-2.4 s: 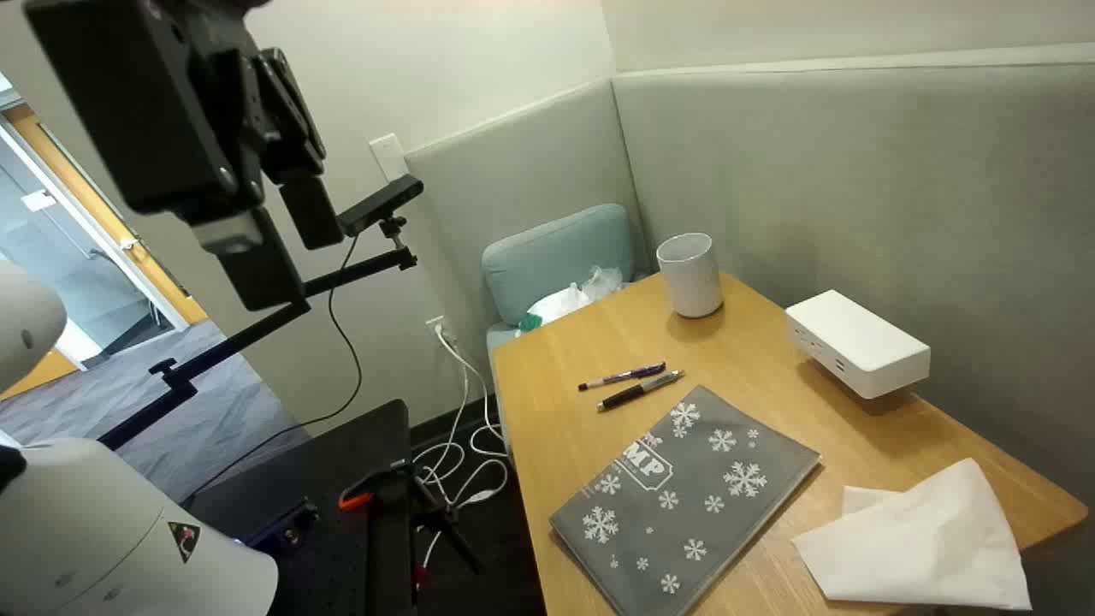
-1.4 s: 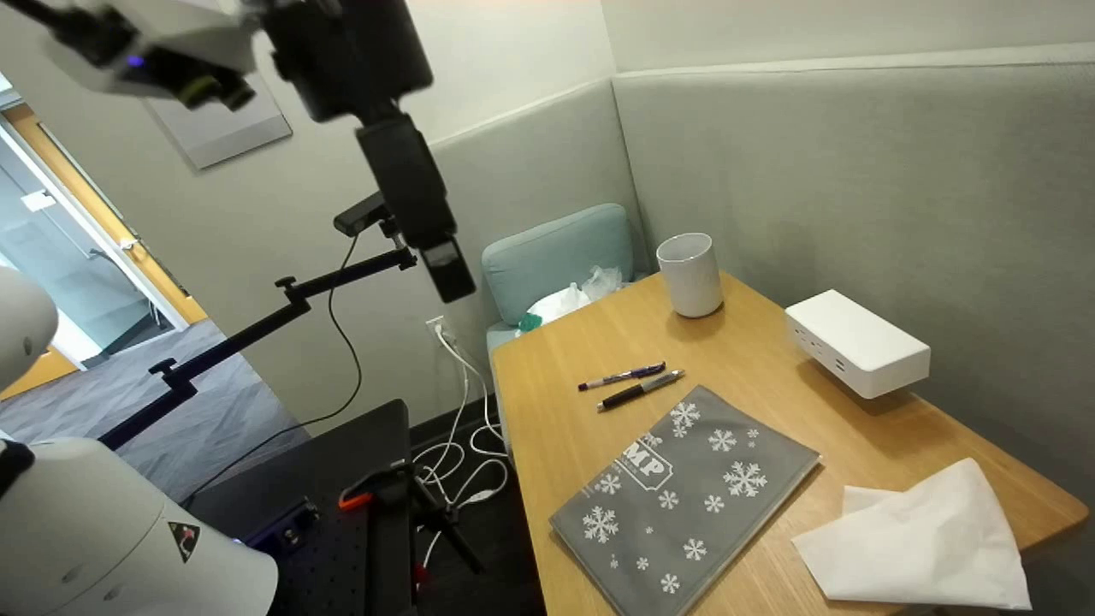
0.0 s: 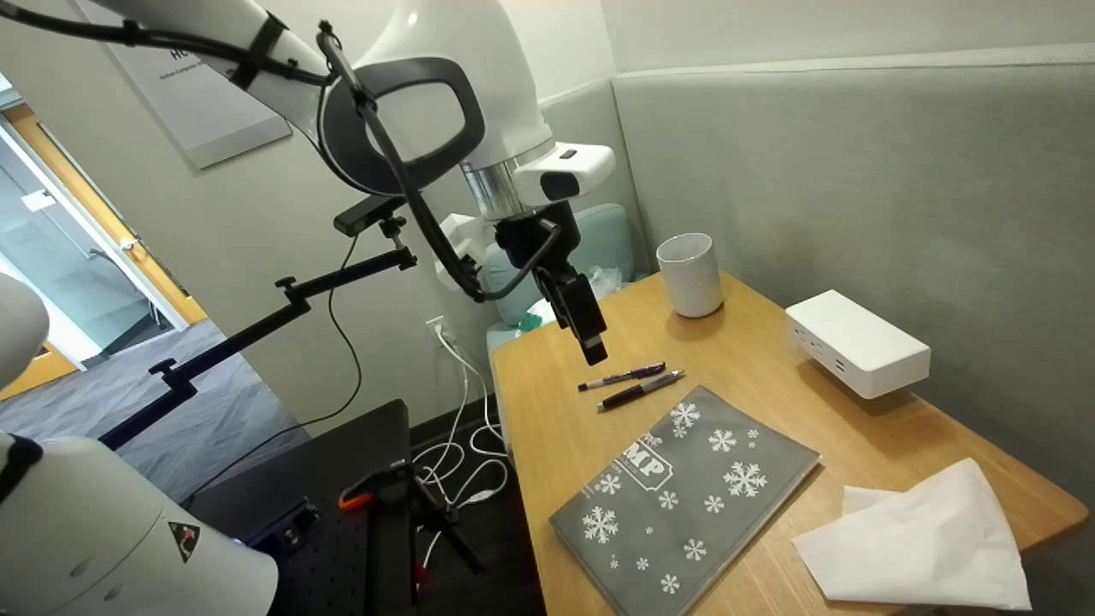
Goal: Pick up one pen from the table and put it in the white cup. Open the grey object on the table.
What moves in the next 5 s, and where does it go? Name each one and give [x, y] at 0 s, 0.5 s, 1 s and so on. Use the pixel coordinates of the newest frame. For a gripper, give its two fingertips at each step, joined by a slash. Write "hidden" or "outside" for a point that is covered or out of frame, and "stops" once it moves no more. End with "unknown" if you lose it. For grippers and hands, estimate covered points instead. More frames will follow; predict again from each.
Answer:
black and grey pen: [640, 390] [640, 390] [640, 390] [640, 390] [640, 390] [640, 389] [644, 384] [661, 366] [689, 358] [718, 351] [743, 346]
gripper: [600, 357]/[571, 325] [657, 370]/[627, 338] [664, 399]/[638, 363] [673, 399]/[647, 363] [672, 394]/[651, 366] [667, 378]/[660, 370] [665, 379]/[661, 374] [685, 362]/[681, 356] [733, 316]/[729, 311] [759, 318]/[754, 313] [760, 331]/[743, 314]

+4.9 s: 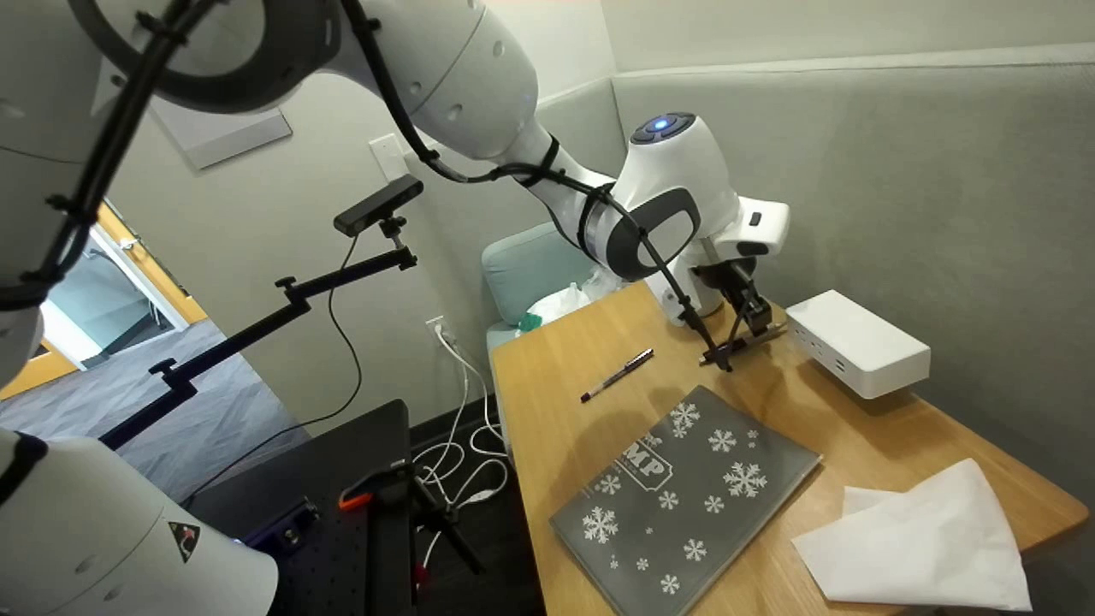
clear pen with blue cap: [618, 375] [618, 375] [618, 375] [618, 375] [618, 375] [618, 375] [618, 375] [625, 381] [632, 359] [639, 322] [656, 274]
gripper: [761, 331]/[746, 315] [757, 327]/[726, 296] [712, 331]/[683, 302] [654, 344]/[624, 319] [639, 364]/[606, 340] [648, 383]/[612, 358] [648, 386]/[617, 365] [640, 381]/[629, 374] [639, 376]/[634, 373] [647, 323]/[642, 321] [668, 261]/[663, 260]

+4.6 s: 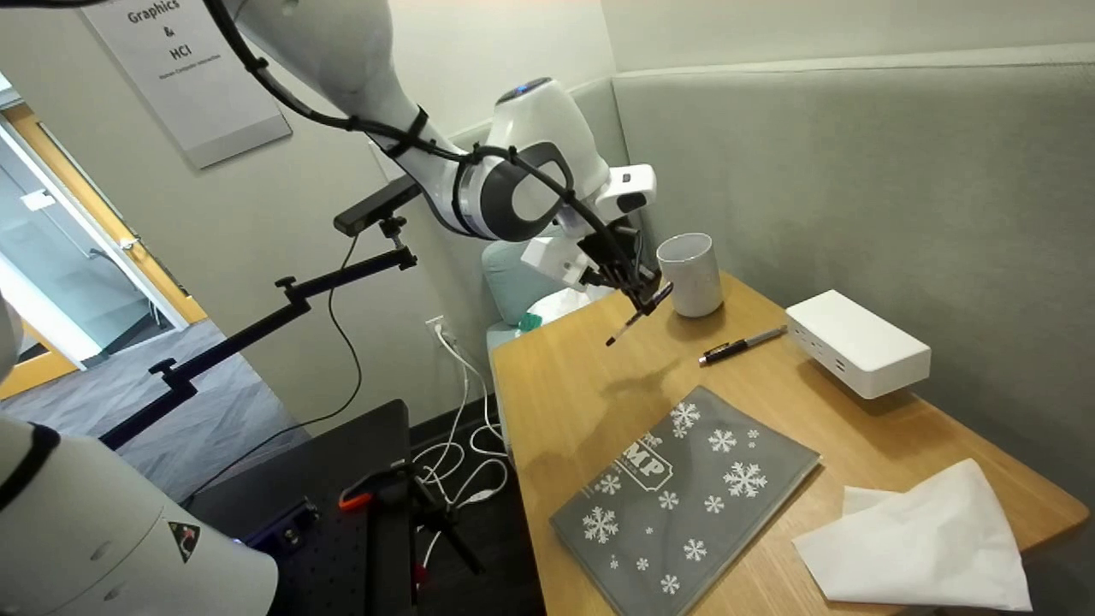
clear pen with blue cap: [640, 315] [660, 264] [679, 219] [675, 157] [683, 149] [688, 181] [692, 204] [694, 215] [696, 243] [696, 257] [696, 258]
gripper: [650, 309]/[645, 307] [672, 247]/[667, 247] [684, 211]/[679, 211] [677, 142]/[673, 143] [685, 136]/[681, 137] [693, 169]/[689, 170] [696, 198]/[692, 198] [695, 198]/[691, 198] [694, 209]/[689, 209] [702, 209]/[679, 210] [702, 227]/[669, 222]

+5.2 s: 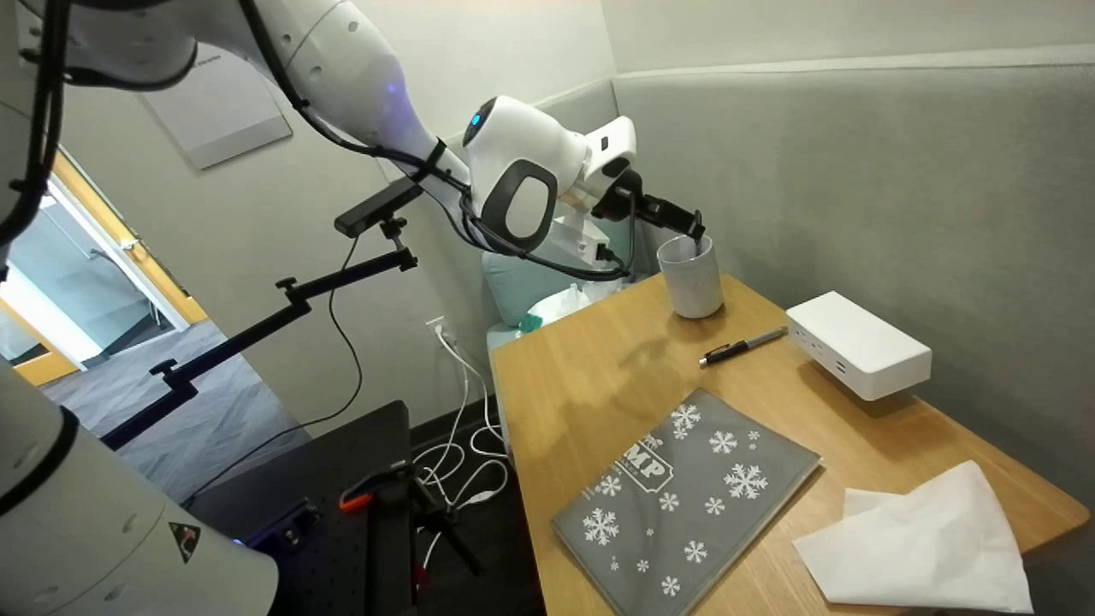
gripper: [699, 229]/[663, 220] [688, 265]/[651, 244] [675, 326]/[642, 291] [670, 371]/[630, 323] [672, 428]/[616, 374] [718, 432]/[656, 379] [770, 485]/[696, 416] [785, 521]/[710, 447] [796, 523]/[724, 450] [809, 516]/[736, 449] [808, 501]/[737, 439]

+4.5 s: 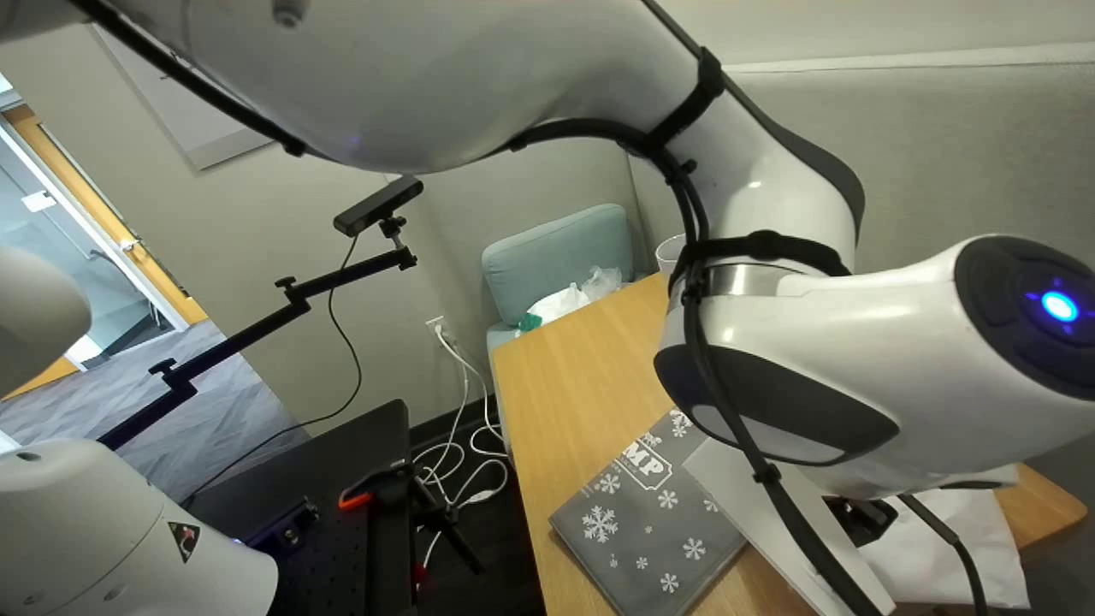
grey snowflake pouch: [683, 500] [675, 501] [667, 502] [661, 502] [676, 497] [687, 494] [679, 494] [668, 496] [651, 492] stops
gripper: [809, 517]/[736, 450] [808, 501]/[737, 439] [795, 488]/[750, 449] [768, 470]/[765, 467] [785, 465]/[783, 464] [793, 448]/[792, 447] [755, 426]/[754, 424] [727, 390]/[726, 389] [701, 376]/[699, 375] [697, 376]/[696, 376] [683, 351]/[682, 350]

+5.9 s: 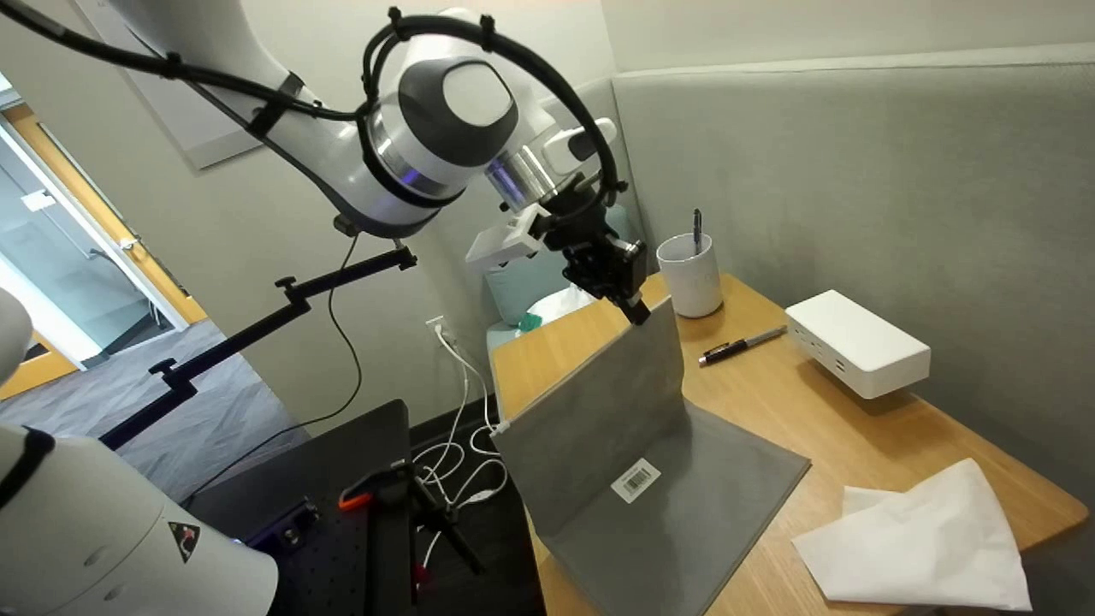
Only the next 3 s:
grey snowflake pouch: [645, 476] [624, 478] [615, 480] [613, 485] [619, 498] stops
gripper: [642, 317]/[641, 317] [612, 324]/[611, 324] [597, 330]/[596, 331] [588, 323]/[570, 328] [589, 319]/[544, 322] [604, 307]/[553, 302] [600, 291]/[541, 282]

